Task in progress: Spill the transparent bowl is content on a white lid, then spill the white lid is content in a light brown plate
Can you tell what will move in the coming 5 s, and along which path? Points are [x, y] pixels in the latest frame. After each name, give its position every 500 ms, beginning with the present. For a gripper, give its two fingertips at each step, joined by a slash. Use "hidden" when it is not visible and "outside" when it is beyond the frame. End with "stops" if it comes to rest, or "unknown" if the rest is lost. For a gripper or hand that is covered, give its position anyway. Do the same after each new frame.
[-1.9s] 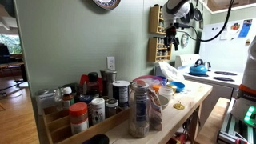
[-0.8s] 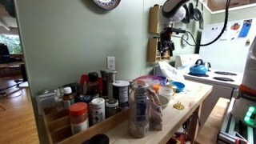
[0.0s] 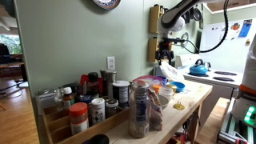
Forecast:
transparent plastic bowl: [166, 93] [166, 93] [166, 93] [166, 93] [166, 93] [166, 93] [167, 92] [166, 89] [158, 85] [150, 80] [142, 80]
gripper: [170, 65]/[161, 65] [164, 70]/[152, 70] [164, 76]/[152, 77] [166, 80]/[153, 80] [166, 85]/[154, 86] [165, 90]/[156, 91] [161, 91]/[159, 92] [161, 89]/[159, 89] [153, 80]/[151, 80] [142, 74]/[141, 74] [139, 75]/[138, 75]

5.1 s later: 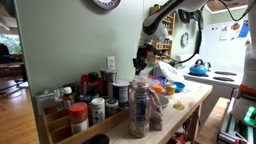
transparent plastic bowl: [141, 81] [135, 82] [134, 82] [136, 80] [137, 79] [138, 78] [140, 77] [141, 76] [141, 75] [142, 74] [142, 74]
gripper: [138, 76]/[137, 75] [134, 77]/[133, 77] [134, 78]/[134, 77] [136, 77]/[135, 77] [141, 77]/[141, 76] [143, 76]/[143, 75] [143, 75]/[143, 74] [145, 74]/[146, 73] [145, 72]/[146, 71] [145, 72]/[146, 70] [146, 70]/[147, 69]

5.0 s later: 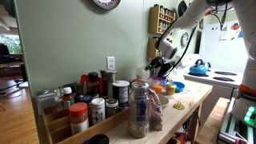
transparent plastic bowl: [142, 74] [143, 74] [143, 75] [143, 74] [143, 72] [144, 71] [145, 70] stops
gripper: [146, 70]/[147, 69] [147, 71]/[148, 69] [147, 72]/[147, 71] [147, 70]/[148, 69] [148, 69]/[149, 67] [149, 68]/[150, 67] [149, 67]/[150, 66] [149, 67]/[150, 66] [147, 68]/[148, 67] [147, 68]/[148, 67] [149, 66]/[150, 64]

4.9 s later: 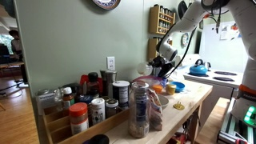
transparent plastic bowl: [144, 69] [145, 68] [145, 68] [144, 69] [142, 70] [138, 70] [133, 70] [132, 71] [132, 75] [131, 81] [130, 85]
gripper: [149, 66]/[150, 64] [149, 65]/[150, 64] [150, 65]/[151, 64] [149, 65]/[150, 64] [145, 66]/[146, 65] [139, 65]/[139, 64] [132, 67]/[131, 66] [131, 67]/[130, 66] [130, 72]/[129, 71] [129, 79]/[127, 78] [127, 84]/[126, 84]

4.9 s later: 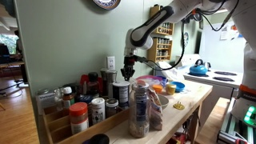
gripper: [128, 83]/[126, 83] [126, 84]/[123, 85] [128, 80]/[121, 80] [137, 80]/[128, 79] [141, 82]/[132, 80] [151, 85]/[140, 84] [158, 89]/[146, 88] [155, 91]/[148, 90] [157, 91]/[148, 89] [156, 91]/[149, 90] [158, 92]/[150, 91]

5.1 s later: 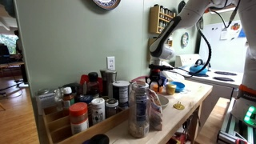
white lid: hidden hidden [149, 91] [149, 88] [153, 85] [153, 85] [155, 85] [157, 85] [159, 85] [159, 86] [162, 85]
gripper: [158, 92]/[150, 91] [155, 92]/[154, 92] [155, 91]/[154, 91] [155, 86]/[154, 86] [158, 83]/[157, 83] [157, 82]/[157, 82] [159, 81]/[159, 81] [162, 78]/[162, 78] [161, 77]/[161, 78] [160, 79]/[160, 79] [163, 77]/[163, 78]

